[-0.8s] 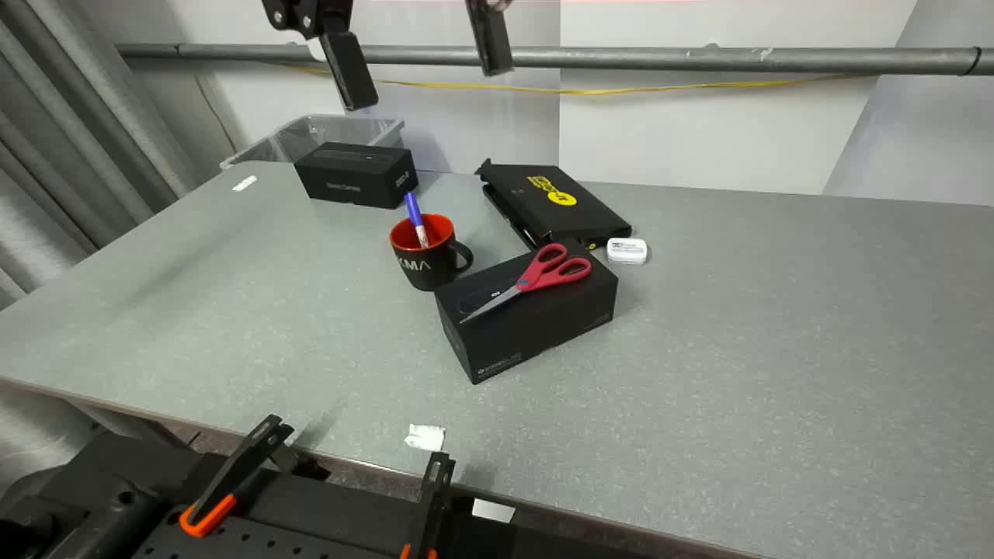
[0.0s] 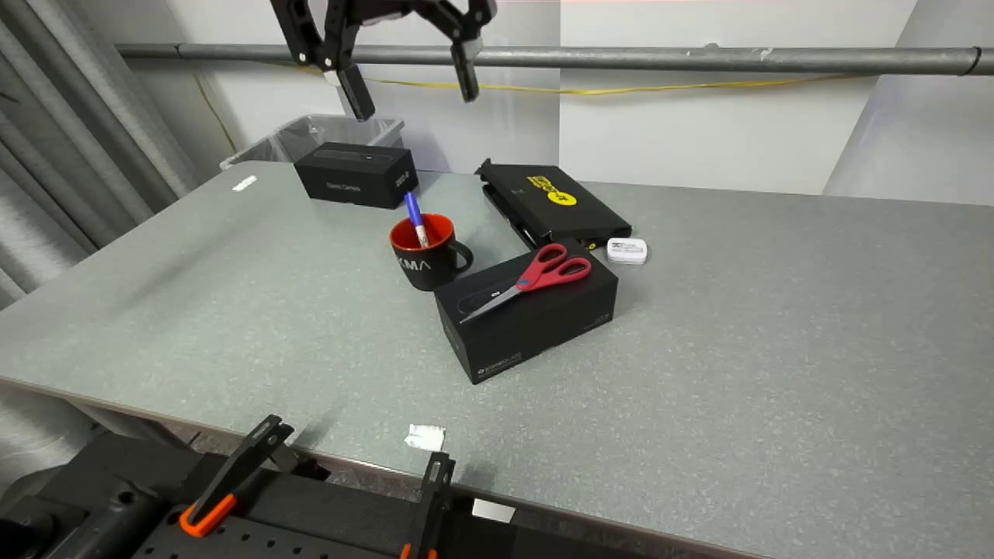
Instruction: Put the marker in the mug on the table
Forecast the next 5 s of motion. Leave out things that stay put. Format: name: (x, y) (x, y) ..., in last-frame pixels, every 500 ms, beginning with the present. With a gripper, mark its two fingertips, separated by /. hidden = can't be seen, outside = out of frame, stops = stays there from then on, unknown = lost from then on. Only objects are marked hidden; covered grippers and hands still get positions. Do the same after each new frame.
white marker with blue cap: (421, 234) (421, 234) (421, 234) (421, 234) (421, 234) (421, 234) (421, 234) (421, 234) (419, 231) (411, 220) (403, 209)
black two-finger gripper: (367, 118)/(471, 99) (346, 123)/(443, 117) (346, 139)/(435, 137) (358, 162)/(437, 158) (370, 185)/(440, 179) (372, 196)/(441, 189) (373, 208)/(442, 199) (372, 214)/(441, 204) (374, 209)/(436, 199) (377, 195)/(421, 188) (381, 182)/(407, 177)

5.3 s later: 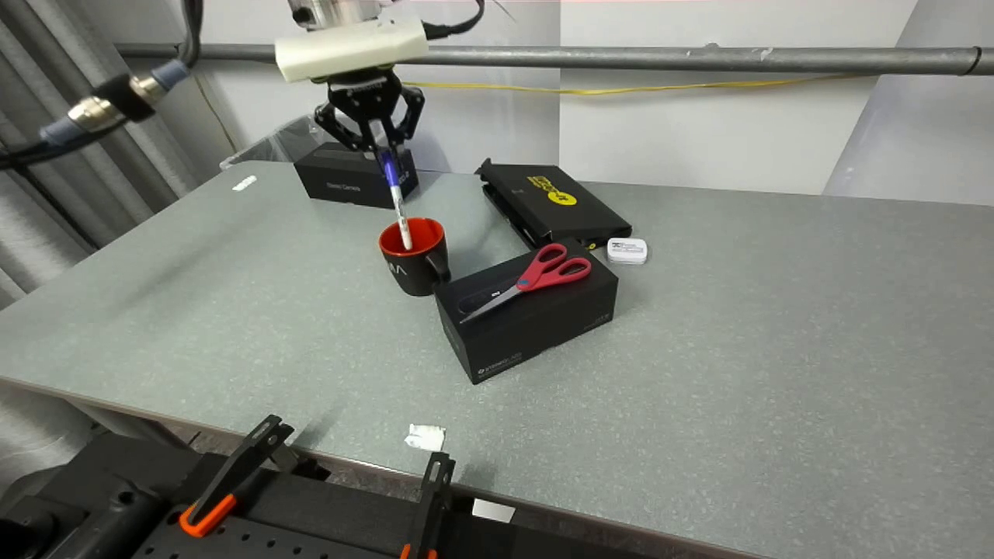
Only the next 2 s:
white marker with blue cap: (398, 202) (375, 229) (353, 256) (333, 281) (346, 287)
black two-finger gripper: (384, 172)/(398, 169) (363, 201)/(377, 199) (342, 231)/(356, 229) (322, 258)/(339, 255) (312, 254)/(361, 245)

